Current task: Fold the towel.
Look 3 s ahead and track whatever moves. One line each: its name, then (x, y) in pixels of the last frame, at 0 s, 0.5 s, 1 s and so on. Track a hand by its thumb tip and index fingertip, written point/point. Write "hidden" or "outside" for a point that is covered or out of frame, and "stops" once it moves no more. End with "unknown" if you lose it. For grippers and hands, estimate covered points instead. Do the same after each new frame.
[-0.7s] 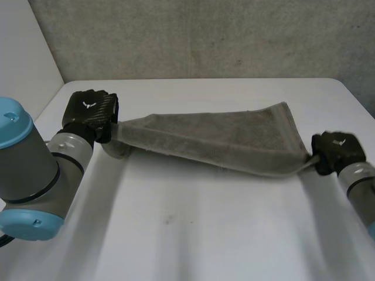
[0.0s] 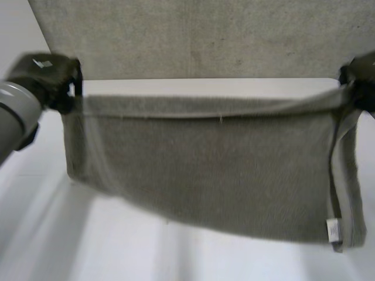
gray towel: (214, 167) (208, 166) (203, 165) (199, 165) (202, 165) (202, 157) (202, 157)
left robot hand: (74, 107)/(79, 95) (77, 141)/(82, 128) (81, 174)/(86, 161) (85, 195)/(89, 182) (92, 165)/(97, 152) (105, 139)/(111, 120) (97, 141)/(108, 99)
right robot hand: (355, 102)/(345, 85) (345, 129)/(333, 112) (336, 155)/(320, 138) (328, 173)/(310, 156) (321, 157)/(306, 140) (298, 143)/(290, 125) (307, 164)/(299, 129)

